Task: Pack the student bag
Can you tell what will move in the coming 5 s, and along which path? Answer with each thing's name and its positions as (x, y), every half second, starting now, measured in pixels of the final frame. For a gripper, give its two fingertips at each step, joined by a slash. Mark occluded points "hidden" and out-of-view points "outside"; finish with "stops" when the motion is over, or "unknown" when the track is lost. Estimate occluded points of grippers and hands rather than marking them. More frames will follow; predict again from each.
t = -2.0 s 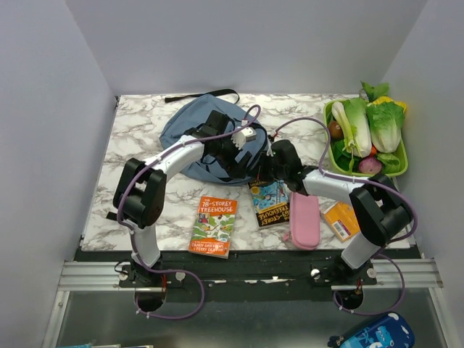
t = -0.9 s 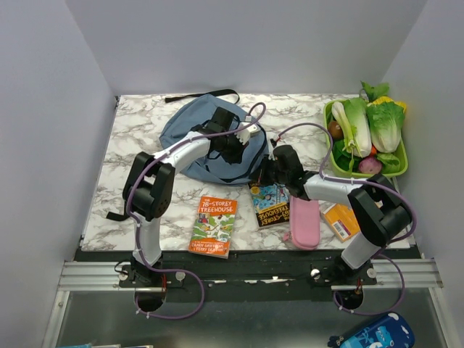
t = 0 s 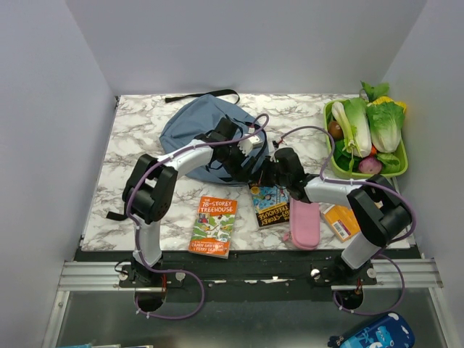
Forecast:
robot's left gripper: (239, 169)/(247, 180) (243, 174)/(246, 176) (237, 164)/(237, 164) (232, 164)/(232, 164) (230, 163)/(230, 163) (230, 160)/(230, 160) (231, 160)/(231, 160) (230, 160)/(230, 160) (231, 162)/(231, 162) (233, 165)/(233, 166) (229, 159)/(241, 175)
robot's right gripper: (250, 178)/(250, 178) (251, 177)/(251, 177) (251, 179)/(251, 179) (252, 179)/(252, 179) (243, 160)/(252, 161) (239, 157)/(248, 160) (236, 158)/(246, 161) (239, 164)/(251, 170) (240, 155)/(250, 162) (244, 158)/(244, 158) (242, 153)/(242, 153)

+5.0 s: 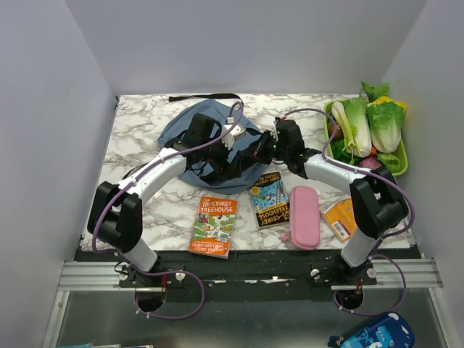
orange 78-Storey Treehouse book: (213, 226) (213, 226) (213, 226) (213, 226) (213, 226) (213, 226) (212, 228) (216, 225) (238, 168) (238, 180) (234, 170)
robot's left gripper: (229, 159)/(241, 175) (223, 158)/(227, 163) (218, 151)/(218, 151) (215, 149)/(215, 149) (214, 139)/(214, 139) (217, 140)/(217, 140) (216, 141)/(216, 141) (214, 142)/(214, 142) (213, 146)/(213, 146) (214, 148)/(214, 148) (220, 155)/(220, 155)
robot's right gripper: (242, 153)/(242, 153) (243, 149)/(243, 149) (244, 159)/(255, 163) (225, 202)/(238, 195) (235, 202)/(249, 192) (226, 214)/(240, 206) (227, 206)/(229, 205) (229, 200)/(229, 200) (258, 151)/(258, 151) (261, 163)/(261, 163) (249, 155)/(249, 155)

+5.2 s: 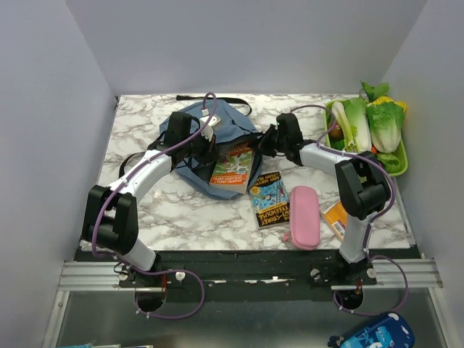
orange 78-Storey Treehouse book: (233, 167) (230, 164) (227, 162) (227, 162) (223, 161) stops
robot's right gripper: (252, 146)/(252, 146) (249, 138)/(250, 138) (249, 153)/(256, 157) (240, 172)/(240, 172) (226, 177)/(226, 177) (229, 175)/(244, 175) (249, 195)/(270, 191) (248, 205)/(269, 197) (254, 204)/(269, 199) (259, 201)/(259, 201) (265, 191)/(265, 191)

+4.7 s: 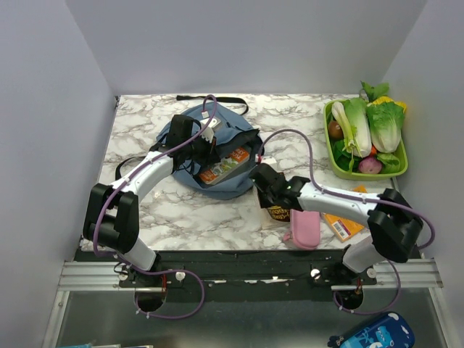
blue and black Treehouse book: (275, 201) (260, 195) (245, 190) (234, 183) (234, 171) (235, 167) (235, 164) (232, 161) stops
robot's right gripper: (263, 199)/(263, 199) (268, 183)/(268, 183) (256, 165)/(256, 165) (238, 171)/(238, 171) (231, 174)/(231, 174) (225, 172)/(240, 158) (267, 164)/(267, 164) (257, 170)/(257, 170) (237, 156)/(258, 158) (292, 174)/(315, 183) (318, 200)/(338, 211)

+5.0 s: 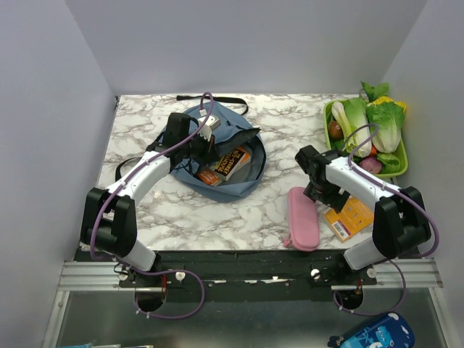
yellow-orange book with barcode: (351, 213) (353, 215) (355, 216) (356, 217) (331, 204) (306, 186) (306, 186) (307, 186) (307, 185) (307, 181) (263, 162)
pink pencil case: (303, 219) (302, 219) (301, 220) (301, 220) (292, 217) (271, 219) stops
robot's right gripper: (318, 200)/(339, 211) (326, 206)/(345, 217) (330, 211)/(343, 217) (336, 215)/(336, 215) (314, 186)/(314, 186) (297, 155)/(297, 155) (295, 174)/(316, 179) (285, 174)/(303, 178) (291, 182)/(291, 182) (295, 177)/(295, 177) (264, 154)/(264, 154)

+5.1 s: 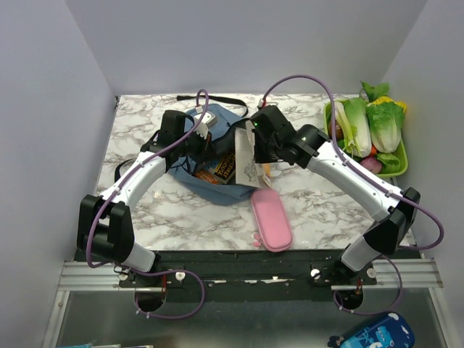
yellow-orange book with barcode: (252, 157) (244, 181) (241, 181) (239, 173) (241, 173) (241, 173) (236, 169) (222, 162) stops
robot's right gripper: (258, 155)/(258, 155) (237, 183)/(237, 183) (229, 188)/(229, 188) (230, 176)/(248, 166) (284, 177)/(286, 178) (279, 187)/(279, 187) (268, 178)/(268, 178) (244, 166)/(244, 166) (248, 168)/(258, 170) (268, 201)/(285, 202) (258, 216)/(275, 218)

